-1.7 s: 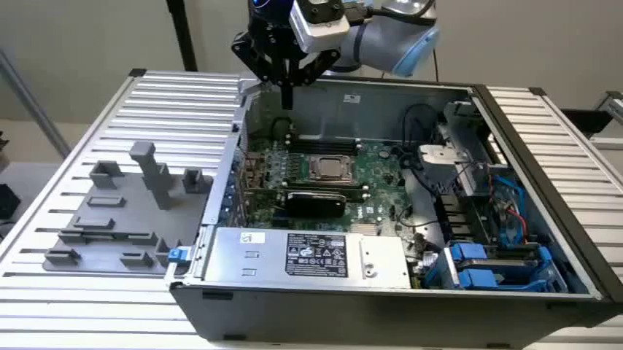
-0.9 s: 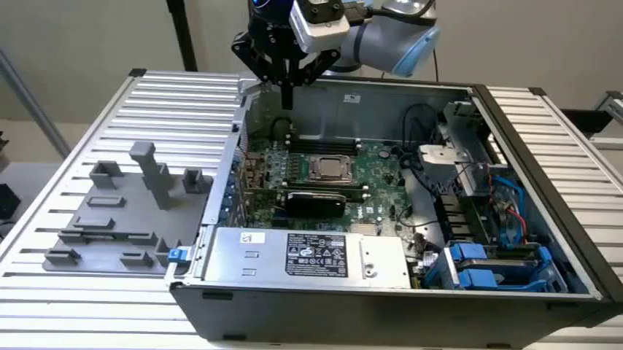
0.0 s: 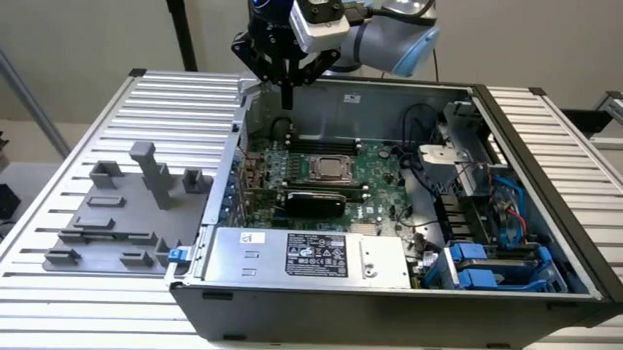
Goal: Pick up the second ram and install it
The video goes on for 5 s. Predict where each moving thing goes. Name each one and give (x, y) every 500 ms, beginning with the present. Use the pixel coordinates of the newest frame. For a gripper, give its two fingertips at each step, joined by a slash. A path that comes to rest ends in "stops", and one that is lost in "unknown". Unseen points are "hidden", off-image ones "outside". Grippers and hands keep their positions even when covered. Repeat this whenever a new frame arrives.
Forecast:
gripper: (299, 92)/(299, 92) (293, 96)/(293, 96) (279, 101)/(279, 101) (263, 105)/(263, 105) (246, 109)/(246, 109) (228, 113)/(228, 113) (211, 119)/(211, 119) (192, 126)/(192, 126) (174, 133)/(174, 133) (154, 140)/(154, 140) (135, 147)/(135, 147)

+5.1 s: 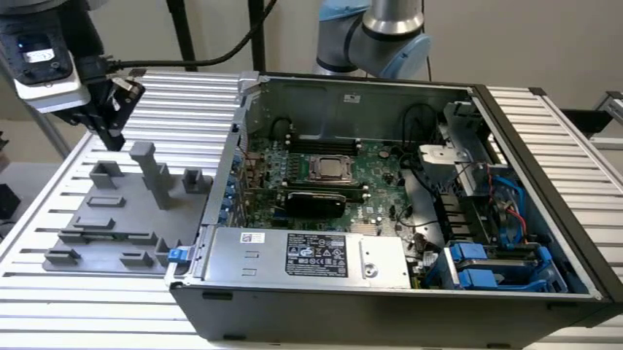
gripper: (131, 148)/(131, 148) (112, 156)/(112, 156) (94, 163)/(94, 163) (86, 169)/(86, 169) (86, 171)/(86, 171) (86, 171)/(86, 171) (86, 171)/(86, 171) (86, 171)/(86, 171) (86, 172)/(86, 172) stops

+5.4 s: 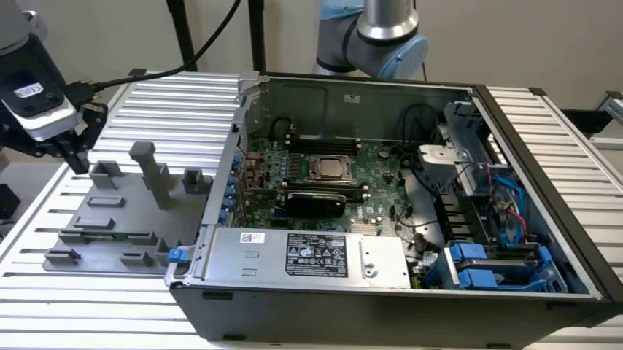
gripper: (87, 178)/(87, 178) (88, 180)/(88, 180) (89, 183)/(89, 183) (89, 186)/(89, 186) (90, 188)/(90, 188) (90, 190)/(90, 190) (91, 193)/(91, 193) (91, 195)/(91, 195) (92, 197)/(92, 197) stops

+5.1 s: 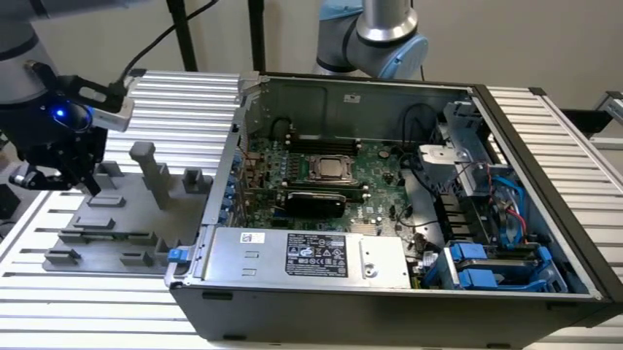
gripper: (93, 202)/(93, 202) (93, 203)/(93, 203) (93, 204)/(93, 204) (93, 210)/(93, 210) (94, 212)/(94, 212) (95, 214)/(95, 214) (96, 217)/(96, 217) (99, 222)/(99, 222) (106, 195)/(93, 250) (108, 200)/(96, 254) (109, 205)/(98, 259)

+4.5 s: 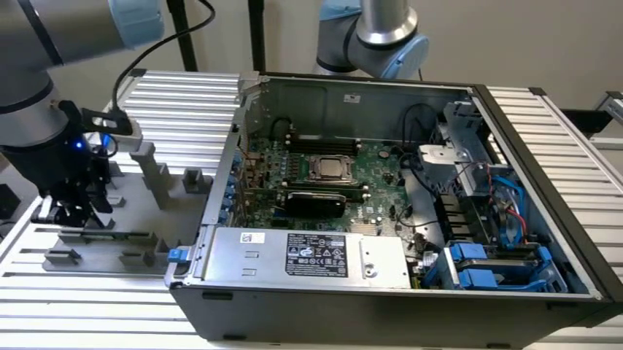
gripper: (108, 200)/(96, 254) (109, 205)/(98, 259) (111, 209)/(100, 264) (112, 211)/(102, 266) (114, 213)/(104, 267) (115, 214)/(105, 269) (114, 245)/(114, 245) stops

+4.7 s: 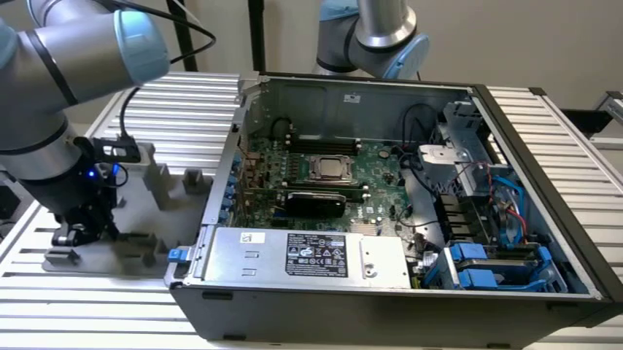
green RAM stick: (106, 236) (106, 237) (106, 237) (105, 237) (105, 236) (102, 233) (97, 226) (91, 217) (84, 208) (78, 198) (71, 188)
gripper: (114, 247)/(114, 247) (114, 250)/(114, 250) (114, 250)/(114, 250) (113, 249)/(113, 249) (112, 248)/(112, 248) (110, 245)/(110, 245) (106, 238)/(106, 238) (101, 230)/(101, 230) (95, 220)/(95, 220) (89, 210)/(89, 210) (85, 199)/(85, 199)

